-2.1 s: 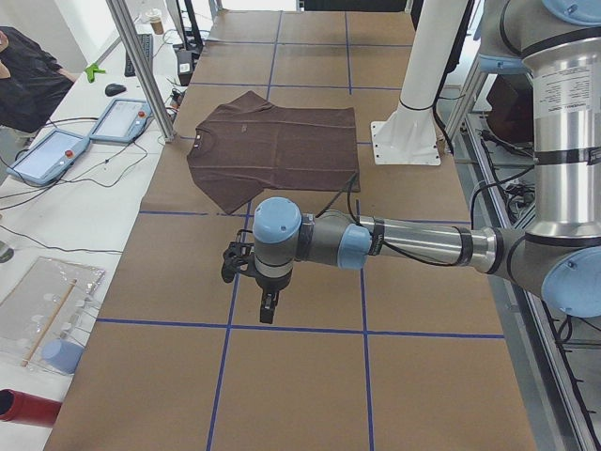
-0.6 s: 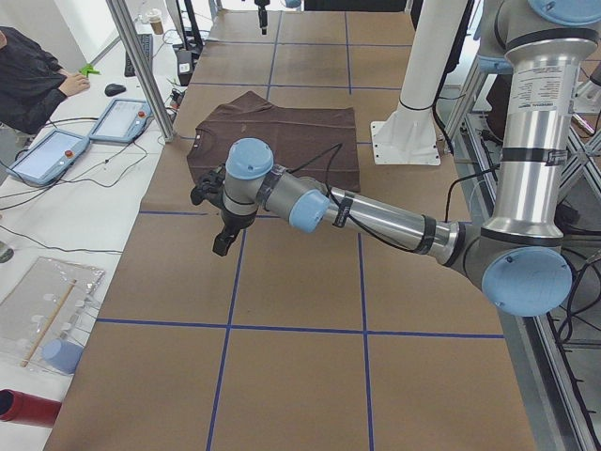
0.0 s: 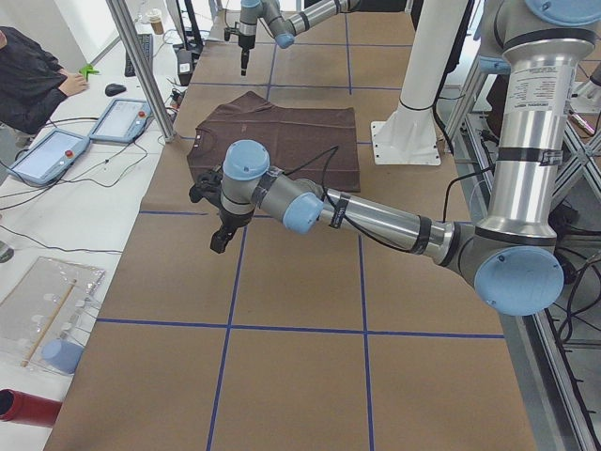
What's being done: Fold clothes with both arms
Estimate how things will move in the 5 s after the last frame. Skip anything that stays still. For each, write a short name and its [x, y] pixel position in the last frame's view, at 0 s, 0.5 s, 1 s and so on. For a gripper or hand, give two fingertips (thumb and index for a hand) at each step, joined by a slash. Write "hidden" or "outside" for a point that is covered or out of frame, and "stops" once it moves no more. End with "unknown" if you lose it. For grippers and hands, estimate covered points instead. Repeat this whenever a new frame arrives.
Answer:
robot's left gripper: [221, 249]/[240, 224] [220, 249]/[240, 225] [220, 249]/[240, 224] [220, 249]/[240, 225] [220, 249]/[239, 224] [220, 248]/[239, 224] [219, 248]/[238, 223] [221, 243]/[239, 218] [215, 217]/[229, 193] [221, 201]/[225, 178] [220, 208]/[221, 188]
robot's right gripper: [246, 73]/[246, 65] [245, 92]/[247, 84] [249, 98]/[252, 88] [250, 97]/[251, 90] [249, 96]/[250, 94] [242, 97]/[242, 97] [236, 113]/[236, 113] [234, 121]/[234, 118] [238, 113]/[241, 104] [254, 88]/[259, 77] [258, 84]/[263, 73]

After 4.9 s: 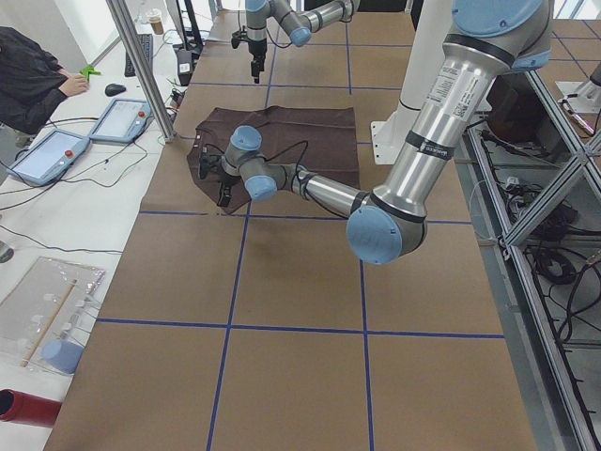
hand on the right: [74, 74]/[80, 75] [74, 74]/[80, 75] [74, 74]/[80, 75] [74, 74]/[80, 75] [74, 74]/[80, 75] [74, 74]/[80, 75] [74, 74]/[80, 75] [74, 74]/[80, 75] [74, 74]/[80, 75] [74, 74]/[80, 75] [54, 64]/[56, 61]
robot's left gripper: [220, 206]/[221, 186] [223, 215]/[224, 195] [225, 217]/[226, 198] [227, 216]/[228, 199] [227, 211]/[227, 204] [227, 194]/[227, 193] [222, 156]/[222, 156] [223, 152]/[223, 152] [227, 150]/[227, 137] [249, 150]/[250, 132] [266, 155]/[269, 136]
robot's right gripper: [258, 84]/[263, 73] [258, 84]/[262, 74] [258, 85]/[262, 75] [257, 85]/[262, 75] [257, 85]/[261, 75] [257, 85]/[261, 75] [257, 84]/[261, 74] [257, 85]/[262, 75] [259, 86]/[263, 75] [282, 91]/[286, 81] [329, 108]/[333, 98]

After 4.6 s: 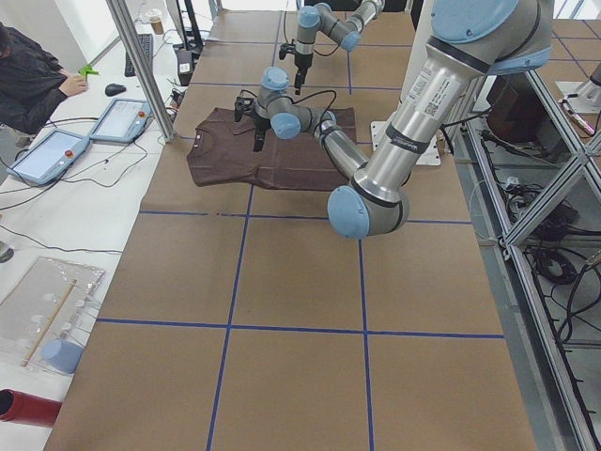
green-handled reacher stick: [113, 46] [113, 46] [113, 46] [112, 46] [111, 47] [109, 47] [107, 47] [105, 46] [100, 44] [95, 41] [91, 39]
hand on the left: [82, 76]/[88, 83] [82, 76]/[88, 83] [81, 76]/[87, 82] [53, 69]/[60, 74] [26, 62]/[32, 66] [11, 58]/[17, 61] [35, 62]/[40, 67] [58, 67]/[63, 73] [60, 66]/[65, 72] [54, 62]/[60, 69] [49, 59]/[55, 66]
hand on the right: [74, 74]/[80, 75] [48, 61]/[48, 56] [23, 48]/[19, 38] [42, 55]/[45, 47] [62, 62]/[72, 55] [76, 67]/[92, 62] [76, 64]/[91, 64] [75, 62]/[90, 65] [71, 57]/[83, 61] [66, 52]/[75, 56] [61, 48]/[68, 50]
robot's left gripper: [254, 151]/[256, 132] [268, 156]/[271, 136] [270, 158]/[272, 138] [270, 159]/[272, 139] [270, 160]/[272, 141] [269, 161]/[272, 141] [270, 165]/[272, 145] [271, 165]/[273, 145] [291, 162]/[288, 142] [337, 171]/[329, 152] [359, 189]/[348, 172]
robot's right gripper: [293, 95]/[298, 85] [338, 111]/[341, 102] [350, 113]/[353, 103] [353, 113]/[355, 104] [354, 114]/[356, 105] [354, 114]/[356, 107] [353, 112]/[354, 110] [353, 110]/[353, 110] [350, 107]/[350, 107] stops

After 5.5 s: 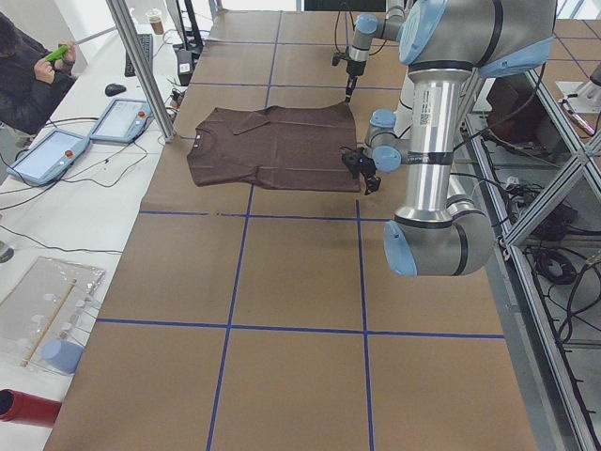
brown T-shirt: [276, 147] [276, 147] [276, 147] [276, 147] [276, 147] [276, 147] [283, 146] [294, 145] [304, 144] [296, 146] [286, 148]
robot's left gripper: [366, 194]/[355, 179] [366, 195]/[355, 181] [364, 196]/[354, 182] [362, 197]/[353, 184] [360, 196]/[354, 187] [359, 194]/[354, 187] [357, 188]/[356, 188] [361, 168]/[361, 167] [393, 151]/[393, 150] [377, 148]/[376, 147] [333, 146]/[333, 145]
robot's right gripper: [348, 104]/[348, 104] [347, 103]/[347, 103] [347, 103]/[347, 103] [347, 103]/[347, 103] [347, 103]/[347, 103] [347, 102]/[347, 102] [347, 102]/[347, 102] [352, 96]/[352, 96] [373, 85]/[374, 85] [359, 81]/[359, 81] [315, 82]/[315, 82]

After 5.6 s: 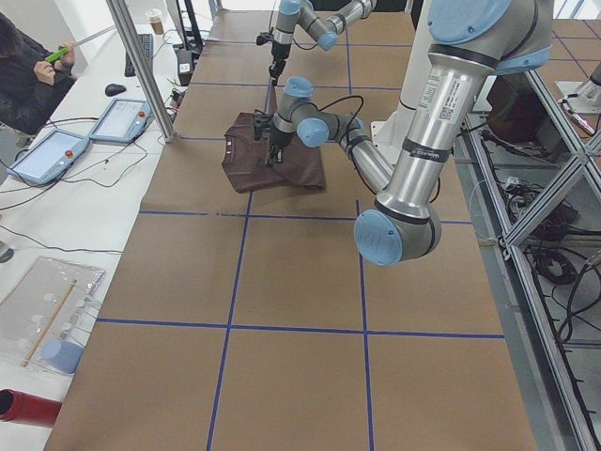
brown T-shirt: [274, 150] [269, 151] [264, 152] [263, 152] [263, 152] [263, 153] [264, 154] [264, 156] [264, 156] [274, 146] [286, 135]
robot's left gripper: [273, 165]/[273, 165] [249, 173]/[249, 172] [239, 182]/[239, 182] [232, 182]/[232, 182] [230, 180]/[230, 179] [230, 180]/[230, 175] [233, 181]/[232, 164] [236, 172]/[235, 153] [237, 170]/[236, 151] stops
robot's right gripper: [277, 85]/[277, 85] [257, 97]/[257, 97] [246, 97]/[246, 97] [241, 92]/[241, 92] [240, 93]/[240, 93] [238, 95]/[241, 93] [245, 96]/[254, 91] [280, 104]/[286, 98] [293, 113]/[297, 107] [296, 112]/[296, 112] [305, 105]/[305, 105]

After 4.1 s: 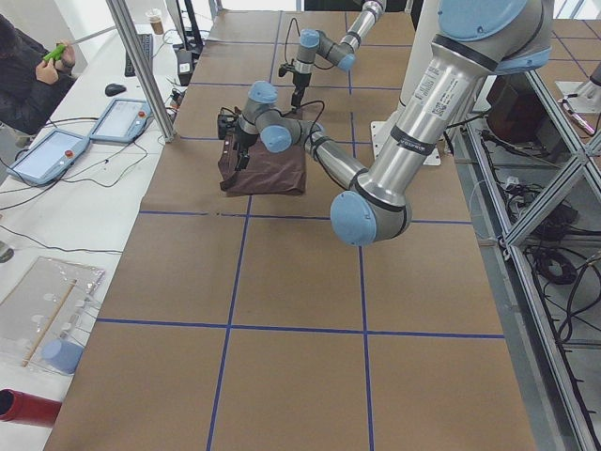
brown T-shirt: [264, 156] [275, 145] [287, 134] [298, 126] [307, 124] [309, 123] [309, 122] [309, 122] [309, 122] [307, 125] [304, 128]
robot's left gripper: [237, 170]/[236, 151] [237, 169]/[236, 150] [237, 166]/[236, 147] [239, 161]/[239, 141] [271, 152]/[267, 132] [317, 157]/[308, 142] [320, 162]/[312, 151] [322, 163]/[316, 155] [327, 164]/[321, 156] [325, 160]/[325, 160] [307, 164]/[307, 164]
robot's right gripper: [294, 114]/[298, 108] [296, 112]/[297, 112] [308, 103]/[308, 103] [349, 86]/[349, 86] [348, 85]/[348, 82] [318, 77]/[321, 74] [310, 75]/[313, 73] stops

